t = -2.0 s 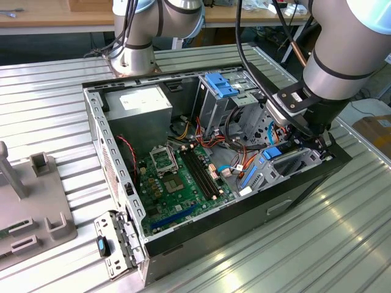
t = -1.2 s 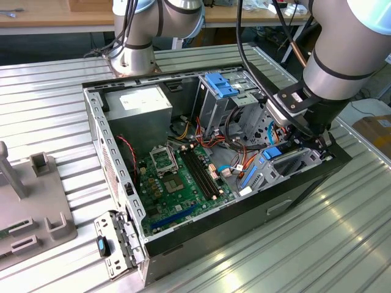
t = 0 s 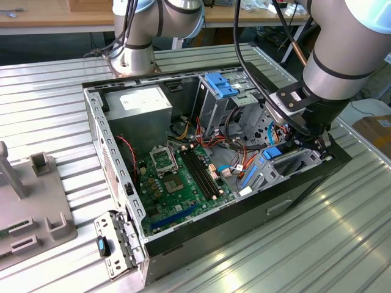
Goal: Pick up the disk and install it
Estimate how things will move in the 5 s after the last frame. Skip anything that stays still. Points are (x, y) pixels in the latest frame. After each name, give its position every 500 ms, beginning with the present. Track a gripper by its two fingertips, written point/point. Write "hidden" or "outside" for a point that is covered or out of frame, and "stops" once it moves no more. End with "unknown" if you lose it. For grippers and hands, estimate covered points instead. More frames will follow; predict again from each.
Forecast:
gripper: (293, 140)/(294, 143) (293, 140)/(294, 143) (293, 140)/(294, 142) (292, 140)/(294, 142) (292, 140)/(294, 142) (291, 138)/(295, 144) (292, 137)/(296, 143) (292, 133)/(295, 139) (291, 133)/(295, 138) (288, 132)/(292, 137) (288, 130)/(292, 135)

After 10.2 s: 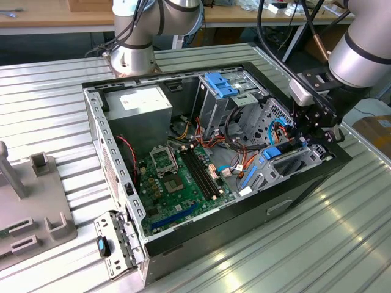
gripper: (293, 136)/(296, 141) (292, 137)/(296, 142) (292, 137)/(295, 142) (292, 138)/(295, 143) (292, 138)/(295, 143) (291, 136)/(296, 145) (293, 131)/(298, 140) (290, 127)/(295, 135) (290, 126)/(295, 134) (292, 124)/(298, 132) (292, 123)/(297, 131)

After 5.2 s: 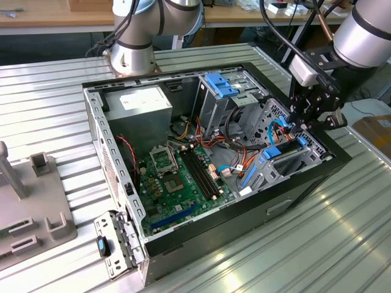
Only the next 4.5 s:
gripper: (292, 121)/(298, 129) (294, 119)/(299, 127) (294, 119)/(299, 127) (294, 119)/(299, 127) (298, 117)/(303, 126) (301, 114)/(307, 123) (296, 116)/(302, 125) (296, 117)/(301, 125) (292, 119)/(297, 128) (292, 119)/(297, 128)

